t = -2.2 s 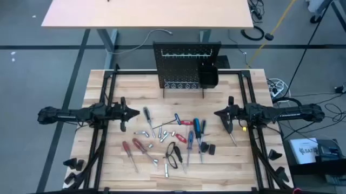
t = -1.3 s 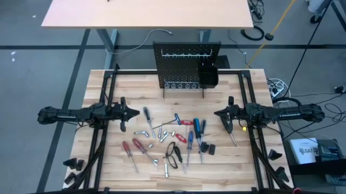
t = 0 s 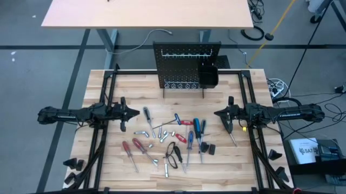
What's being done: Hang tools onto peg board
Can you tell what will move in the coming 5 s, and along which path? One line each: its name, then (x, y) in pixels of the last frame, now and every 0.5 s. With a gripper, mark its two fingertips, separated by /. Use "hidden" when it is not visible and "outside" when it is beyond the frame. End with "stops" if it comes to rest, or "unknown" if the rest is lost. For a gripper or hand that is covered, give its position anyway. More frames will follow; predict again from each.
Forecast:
robot's left gripper: (140, 112)/(140, 114) (140, 112)/(140, 114) (140, 112)/(140, 114) (140, 112)/(140, 114) (138, 108)/(138, 109) (136, 100)/(137, 102) (142, 101)/(142, 102) (150, 115)/(149, 117) (157, 114)/(156, 120) (166, 120)/(164, 127) (186, 123)/(184, 130)
robot's right gripper: (213, 113)/(213, 113) (213, 113)/(213, 113) (213, 113)/(213, 113) (213, 113)/(213, 113) (214, 108)/(214, 108) (218, 100)/(218, 100) (202, 115)/(202, 115) (191, 133)/(191, 130) (188, 130)/(189, 126) (194, 128)/(196, 124) (211, 121)/(215, 117)

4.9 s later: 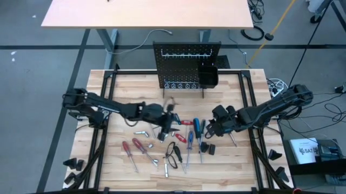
robot's left gripper: (182, 123)/(180, 130) (197, 126)/(194, 132) (200, 129)/(195, 133) (200, 127)/(195, 130) (194, 123)/(190, 127) (197, 121)/(199, 127) (196, 119)/(200, 123) (193, 127)/(197, 132) (193, 124)/(197, 128) (193, 124)/(199, 130) (192, 128)/(199, 134)
robot's right gripper: (210, 120)/(213, 117) (212, 122)/(216, 119) (215, 123)/(219, 119) (216, 124)/(220, 120) (216, 123)/(220, 120) (217, 125)/(221, 121) (218, 128)/(222, 125) (219, 132)/(223, 128) (221, 134)/(225, 130) stops

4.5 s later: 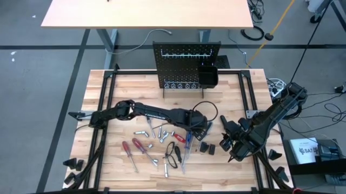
large blue and black screwdriver: (194, 135) (194, 135) (195, 135) (198, 123) (207, 110) (199, 93) (192, 76) (193, 63) (207, 56) (213, 52) (212, 54)
translucent blue screwdriver: (187, 145) (183, 144) (180, 143) (176, 137) stops
black screwdriver: (179, 157) (176, 155) (172, 154) (166, 149) stops
black-framed glasses: (171, 155) (169, 154) (167, 154) (158, 150) stops
red T-handle hex key: (180, 138) (176, 138) (173, 138) (167, 135) stops
medium silver socket: (164, 137) (164, 137) (164, 137) (157, 132) stops
slim silver socket: (160, 132) (160, 132) (160, 132) (155, 130) stops
robot's left gripper: (193, 124)/(199, 130) (192, 128)/(199, 134) (193, 130)/(196, 133) (199, 120)/(202, 124) (208, 106)/(210, 110) (181, 79)/(184, 84) (179, 74)/(181, 79) (197, 60)/(199, 65) (210, 49)/(212, 54) (211, 49)/(214, 54) (212, 50)/(214, 55)
robot's right gripper: (222, 133)/(226, 129) (222, 133)/(226, 129) (223, 132)/(226, 128) (225, 131)/(229, 126) (226, 130)/(229, 126) (224, 132)/(227, 127) (222, 130)/(225, 124) (221, 121)/(224, 116) (220, 117)/(223, 112) stops

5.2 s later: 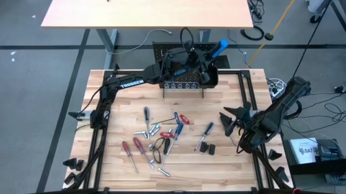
robot's left gripper: (212, 51)/(214, 57) (211, 50)/(214, 56) (212, 51)/(215, 55) (211, 49)/(214, 53) (210, 47)/(213, 52) (210, 48)/(213, 53) (209, 48)/(213, 54) (206, 47)/(211, 53) (205, 48)/(210, 55) (200, 43)/(208, 54) (198, 48)/(205, 59)

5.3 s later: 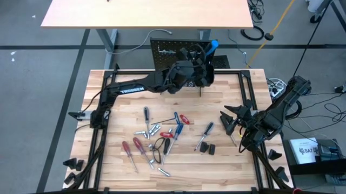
robot's left gripper: (197, 51)/(205, 62) (176, 68)/(183, 81) (149, 95)/(157, 105) (147, 109)/(152, 120) (149, 107)/(148, 119) (158, 99)/(160, 110) (152, 93)/(155, 102) (144, 97)/(145, 106) (142, 99)/(147, 106) (150, 104)/(152, 114) (154, 109)/(155, 119)
robot's right gripper: (221, 111)/(224, 107) (220, 114)/(223, 109) (219, 116)/(222, 111) (206, 120)/(209, 115) (194, 121)/(196, 115) (200, 114)/(204, 111) (179, 121)/(181, 116) (181, 119)/(184, 115) (181, 119)/(184, 114) (182, 119)/(185, 115) (204, 120)/(208, 117)

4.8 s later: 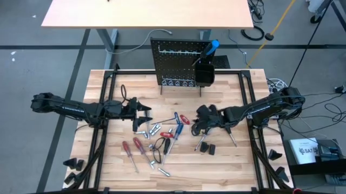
black screwdriver: (166, 149) (166, 149) (166, 149) (166, 149) (166, 149) (166, 149) (166, 149) (166, 149) (165, 149) (163, 148) (158, 142)
black-framed glasses: (158, 150) (158, 150) (158, 150) (158, 150) (158, 150) (158, 150) (158, 150) (158, 150) (157, 150) (155, 149) (152, 146)
robot's left gripper: (152, 109)/(153, 119) (156, 110)/(157, 120) (156, 111)/(156, 121) (155, 113)/(157, 121) (152, 111)/(159, 117) (169, 125)/(174, 134) (175, 127)/(180, 136) (175, 129)/(179, 138) (175, 128)/(179, 137) (176, 129)/(179, 137) (177, 134)/(178, 139)
robot's right gripper: (194, 120)/(198, 116) (212, 120)/(217, 117) (196, 127)/(199, 124) (186, 127)/(189, 123) (186, 126)/(189, 122) (190, 131)/(193, 127) (195, 128)/(198, 124) stops

